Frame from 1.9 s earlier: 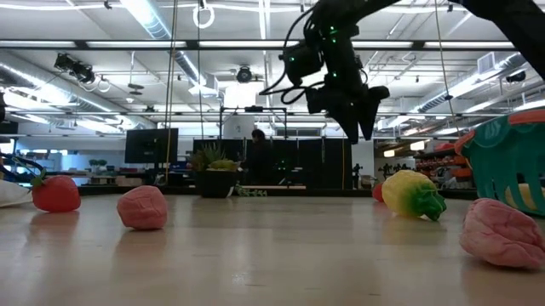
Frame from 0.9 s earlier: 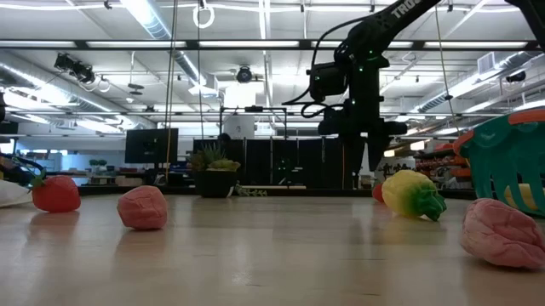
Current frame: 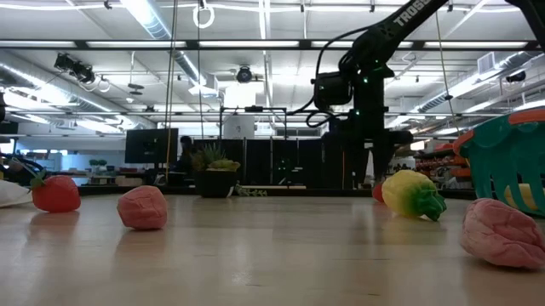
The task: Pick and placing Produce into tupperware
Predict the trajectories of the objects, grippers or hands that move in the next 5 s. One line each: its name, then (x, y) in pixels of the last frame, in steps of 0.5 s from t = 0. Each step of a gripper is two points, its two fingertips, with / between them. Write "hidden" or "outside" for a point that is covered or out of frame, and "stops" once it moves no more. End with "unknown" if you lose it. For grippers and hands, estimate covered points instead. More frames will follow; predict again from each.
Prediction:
red toy strawberry: (382, 193) (382, 193) (382, 193) (382, 193) (382, 193) (362, 189) (352, 116) (383, 18) hidden hidden hidden
robot's right gripper: (361, 183)/(377, 181) (353, 182)/(368, 181) (363, 190)/(378, 188) (352, 187)/(366, 186) (357, 187)/(370, 186) (357, 187)/(358, 187) (299, 113)/(299, 113) (430, 14)/(430, 14) (519, 80)/(519, 80) outside outside

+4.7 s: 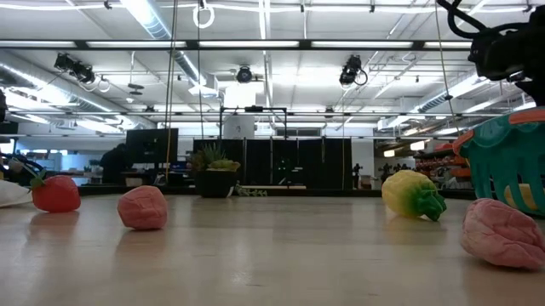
robot's left gripper: outside outside outside outside outside (174, 51)/(188, 35) (184, 52)/(195, 36) (40, 82)/(53, 76) (11, 150)/(24, 147) (13, 157)/(26, 155) (17, 158)/(31, 154)
robot's right gripper: outside (542, 139)/outside (425, 30)/(429, 39) outside/(394, 2) outside/(394, 3) outside/(400, 1) outside/(418, 0) outside/(417, 8) outside/(413, 7) stops

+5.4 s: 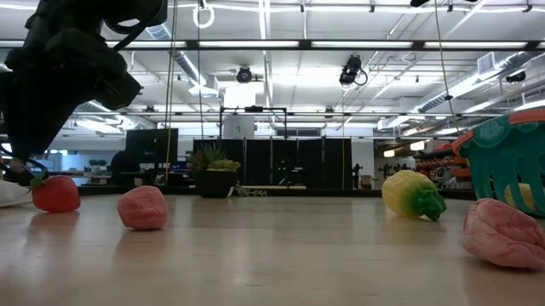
red toy strawberry with green stem: (55, 193) (55, 193) (55, 193) (55, 193) (55, 193) (45, 192) (268, 28) (434, 49) (534, 61) hidden hidden
robot's left gripper: (20, 158)/(35, 155) (19, 160)/(32, 157) (20, 173)/(33, 173) (2, 172)/(10, 172) (5, 173)/(11, 173) (23, 171)/(24, 171) (243, 12)/(243, 12) outside (530, 83)/(530, 83) outside outside
robot's right gripper: outside/(413, 7) outside/(413, 7) outside/(413, 7) outside/(413, 6) outside/(413, 7) outside/(413, 7) outside outside outside stops

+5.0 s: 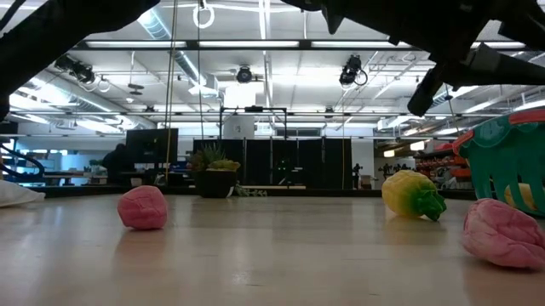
robot's left gripper: outside outside (366, 56)/(381, 30) outside outside outside outside outside outside outside outside
robot's right gripper: outside outside outside outside/(408, 3) (460, 121)/(411, 116) (438, 168)/(389, 154) (427, 166)/(378, 150) (422, 157)/(375, 140) (388, 125)/(346, 107) (324, 55)/(338, 79) (337, 120)/(368, 139)

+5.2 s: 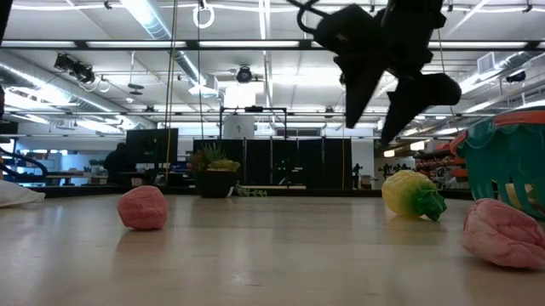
yellow toy pineapple: (412, 195) (412, 195) (412, 195) (412, 195) (412, 195) (412, 195) (412, 195) (417, 195) (443, 196) (455, 197) (461, 197)
teal basket with orange handles: (515, 162) (515, 162) (514, 164) (513, 164) (515, 163) (515, 162) (515, 162) (516, 162) (522, 162) (525, 164) (528, 166)
robot's right gripper: (347, 127)/(379, 143) (374, 135)/(420, 150) (402, 153)/(458, 163) (380, 157)/(436, 172) (358, 128)/(415, 149) (318, 120)/(366, 144) (338, 142)/(388, 163) (342, 150)/(392, 173) (352, 156)/(404, 178) (382, 168)/(434, 184) (410, 174)/(472, 186)

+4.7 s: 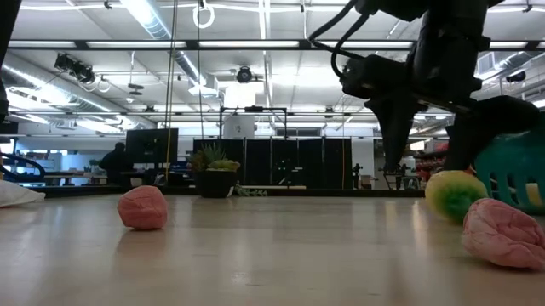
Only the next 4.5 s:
yellow toy pineapple: (456, 197) (463, 197) (443, 197) (420, 196) (411, 196) (411, 196) (411, 196) (410, 196) (405, 196) (396, 196)
robot's right gripper: (394, 172)/(448, 185) (420, 173)/(488, 186) (417, 155)/(493, 180) (375, 111)/(421, 144) (401, 122)/(426, 141) (425, 135)/(420, 152) (415, 156)/(410, 169) (411, 156)/(404, 167) (412, 176)/(409, 187) (411, 190)/(400, 195)

